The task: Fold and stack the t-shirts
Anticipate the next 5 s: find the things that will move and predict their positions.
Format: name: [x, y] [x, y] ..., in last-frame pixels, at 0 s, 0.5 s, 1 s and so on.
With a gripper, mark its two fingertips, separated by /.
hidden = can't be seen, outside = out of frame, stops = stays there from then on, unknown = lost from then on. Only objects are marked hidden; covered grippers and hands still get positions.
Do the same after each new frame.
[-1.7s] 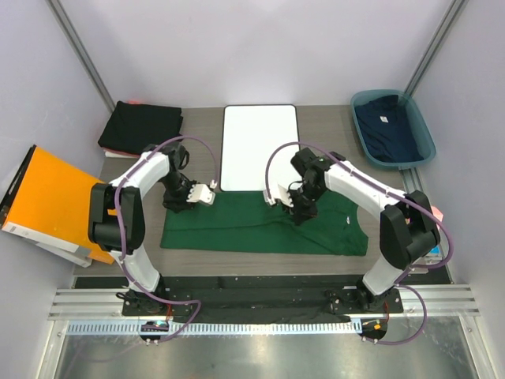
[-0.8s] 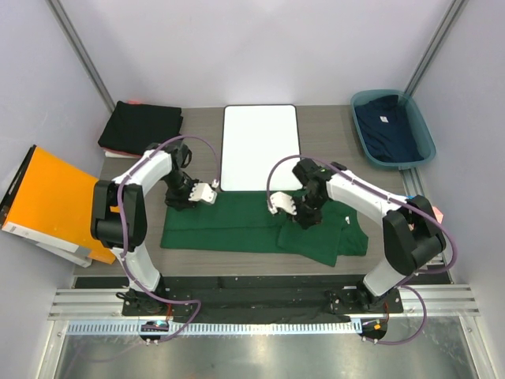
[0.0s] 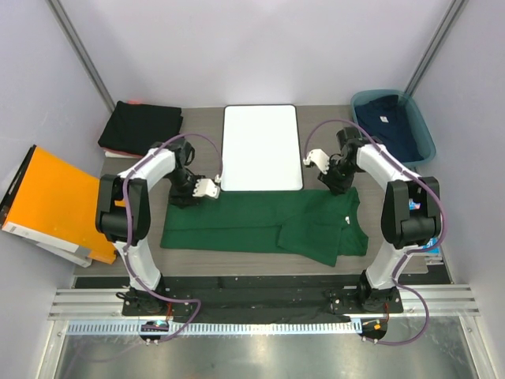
green t-shirt: [270, 224] [270, 224] [271, 222] [270, 204] [263, 186] [259, 181] [262, 176] [266, 171] [266, 171] [281, 189] [292, 212]
robot's left gripper: [188, 195]/[184, 208] [192, 191]/[188, 204] [191, 189]/[187, 202] [192, 189]/[187, 201] [195, 189]/[190, 201] [193, 189]/[189, 203] [156, 176]/[166, 194] [157, 174]/[171, 192] [154, 171]/[168, 190] [165, 172]/[176, 192] [192, 186]/[195, 207]
robot's right gripper: [333, 194]/[335, 190] [335, 199]/[337, 192] [334, 193]/[335, 185] [329, 172]/[330, 167] [313, 131]/[316, 123] [296, 120]/[305, 102] [284, 147]/[287, 123] [242, 227]/[230, 209] [218, 230]/[217, 229] [265, 250]/[265, 250] [305, 288]/[298, 278]

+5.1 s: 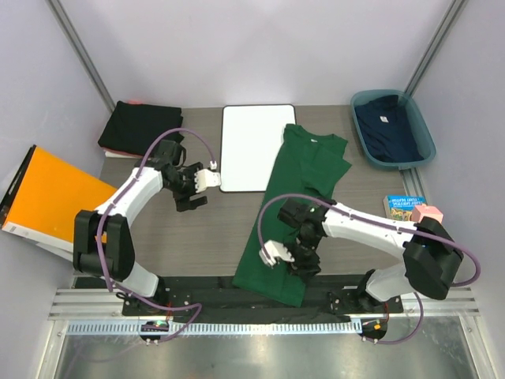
green t-shirt: [293, 214] [292, 215] [292, 216] [292, 216] [292, 216] [287, 210] [282, 204] stops
robot's left gripper: [193, 186]/[196, 208] [195, 176]/[198, 198] [193, 175]/[195, 197] [193, 166]/[194, 188] [193, 167]/[194, 189] [193, 166]/[194, 188] [196, 168]/[198, 191] [203, 147]/[217, 168] [234, 203]/[226, 229] [243, 245]/[227, 263] [248, 243]/[232, 262]
robot's right gripper: [303, 281]/[296, 270] [286, 167]/[286, 167] [283, 133]/[283, 133] [297, 126]/[297, 126] [291, 129]/[291, 129] [278, 121]/[278, 121] [245, 126]/[249, 120] [282, 113]/[296, 97] [321, 212]/[317, 186] [334, 269]/[321, 246] [333, 275]/[318, 253]

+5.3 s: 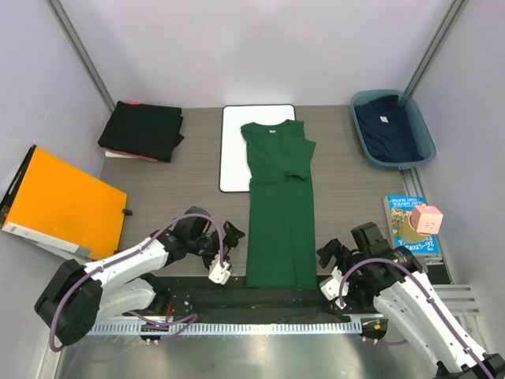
robot's left gripper: [244, 236]/[230, 258] [239, 202]/[237, 231] [245, 221]/[239, 250] [257, 242]/[246, 267] [258, 251]/[246, 275] [259, 261]/[243, 283] [262, 260]/[249, 281] [262, 262]/[250, 280] [260, 262]/[249, 281] [260, 263]/[249, 280] [260, 270]/[249, 284]
robot's right gripper: [331, 275]/[317, 254] [330, 274]/[315, 252] [330, 273]/[317, 250] [330, 286]/[313, 264] [327, 284]/[311, 263] [325, 283]/[310, 264] [322, 283]/[309, 266] [321, 283]/[308, 267] [315, 282]/[303, 268] [315, 280]/[303, 267] [313, 275]/[304, 264]

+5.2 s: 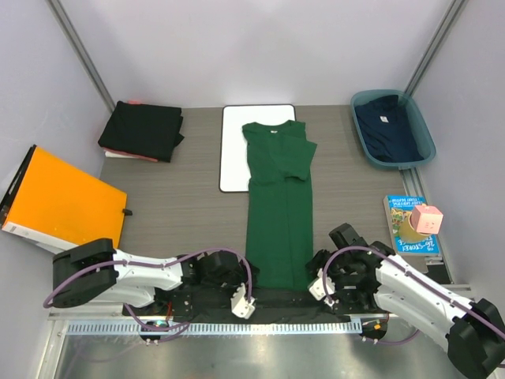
green t-shirt: [280, 203] [280, 203] [280, 203] [280, 203] [280, 203] [280, 201] [280, 192] [280, 182] [279, 175] stops
robot's left gripper: [259, 272]/[251, 283] [256, 279]/[255, 279] [256, 278]/[256, 278] [256, 278]/[256, 278] [256, 277]/[256, 278] [256, 277]/[256, 277] [261, 266]/[261, 266] [253, 226]/[253, 227] [255, 199]/[255, 199] [256, 185]/[256, 186] [259, 170]/[259, 181]
robot's right gripper: [313, 275]/[305, 265] [313, 274]/[307, 266] [314, 262]/[308, 256] [322, 287]/[312, 277] [318, 287]/[309, 278] [306, 279]/[305, 278] [301, 258]/[301, 258] [302, 239]/[302, 239] [303, 209]/[303, 209] [301, 193]/[301, 193] [303, 189]/[303, 172]

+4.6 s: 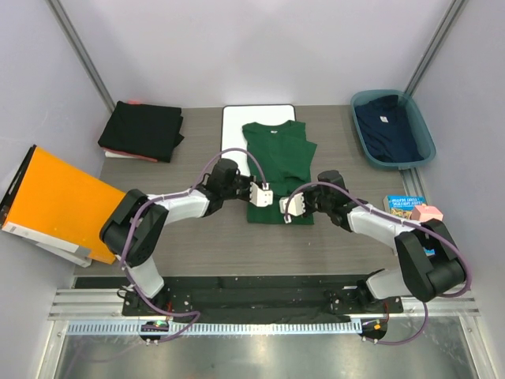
robot's left gripper: [257, 182]/[257, 182] [258, 160]/[259, 182] [251, 149]/[256, 171] [239, 146]/[246, 167] [252, 167]/[256, 191] [260, 181]/[262, 204] [261, 182]/[263, 205] [262, 183]/[264, 205] stops
robot's right gripper: [301, 191]/[301, 191] [306, 184]/[309, 162] [314, 162]/[323, 141] [294, 188]/[299, 164] [286, 207]/[287, 186] [284, 198]/[286, 177] [278, 189]/[282, 168] [279, 201]/[281, 181] [281, 196]/[285, 175] [283, 182]/[288, 161] [290, 147]/[298, 126]

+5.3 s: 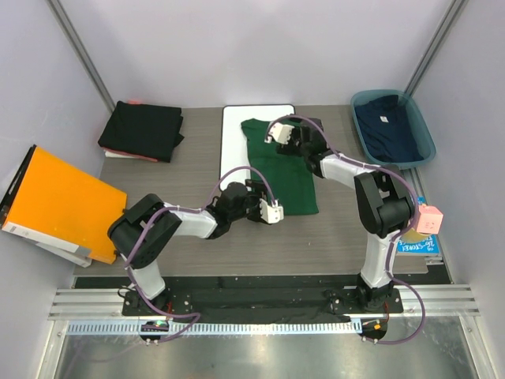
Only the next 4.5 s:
green t-shirt: [280, 166] [280, 166] [280, 166] [280, 166] [280, 166] [277, 169] [274, 185] [273, 204] stops
robot's left gripper: [265, 182]/[267, 204] [262, 188]/[263, 212] [273, 205]/[269, 228] [271, 205]/[267, 224] [268, 206]/[265, 218] [269, 210]/[269, 210] [262, 219]/[262, 219] [260, 231]/[260, 232] [253, 204]/[253, 204] [252, 192]/[252, 192]
robot's right gripper: [294, 141]/[302, 120] [312, 197]/[314, 174] [315, 227]/[314, 205] [310, 216]/[310, 196] [311, 216]/[310, 199] [311, 213]/[311, 213] [312, 215]/[312, 215] [310, 208]/[310, 208] [303, 187]/[303, 187] [299, 176]/[299, 176]

